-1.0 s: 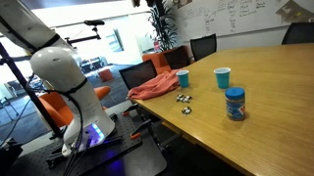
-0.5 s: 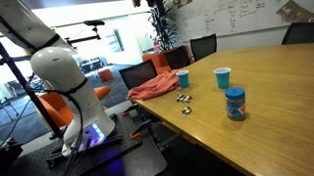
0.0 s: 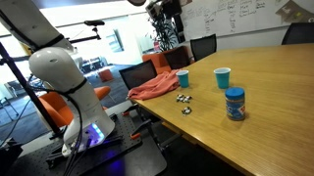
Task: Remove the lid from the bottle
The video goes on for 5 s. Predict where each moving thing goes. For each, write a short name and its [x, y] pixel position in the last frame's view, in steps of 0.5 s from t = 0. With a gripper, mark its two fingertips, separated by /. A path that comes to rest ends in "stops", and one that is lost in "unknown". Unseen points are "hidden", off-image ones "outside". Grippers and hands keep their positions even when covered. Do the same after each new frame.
blue jar lid: [235, 93] [235, 93] [235, 93] [235, 93] [235, 93] [235, 93] [235, 93] [235, 93] [235, 93] [235, 91] [237, 85]
gripper: [184, 42]/[181, 43] [206, 65]/[203, 62] [206, 67]/[204, 63] [219, 82]/[219, 72] [223, 88]/[225, 76] [228, 90]/[230, 78] [230, 96]/[232, 84] [232, 98]/[233, 86] [233, 98]/[234, 87] [234, 98]/[234, 89] [236, 91]/[235, 83]

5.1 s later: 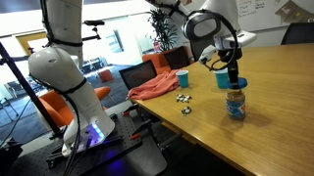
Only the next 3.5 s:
blue jar lid: [237, 84] [241, 74] [245, 72] [250, 77] [254, 85] [254, 89] [255, 94] [255, 96]
gripper: [237, 89]/[236, 80] [241, 78]/[240, 69] [244, 77]/[244, 68] [249, 82]/[250, 73] [253, 91]/[254, 82] [253, 94]/[255, 85] [256, 83]/[258, 73] [254, 64]/[255, 56]

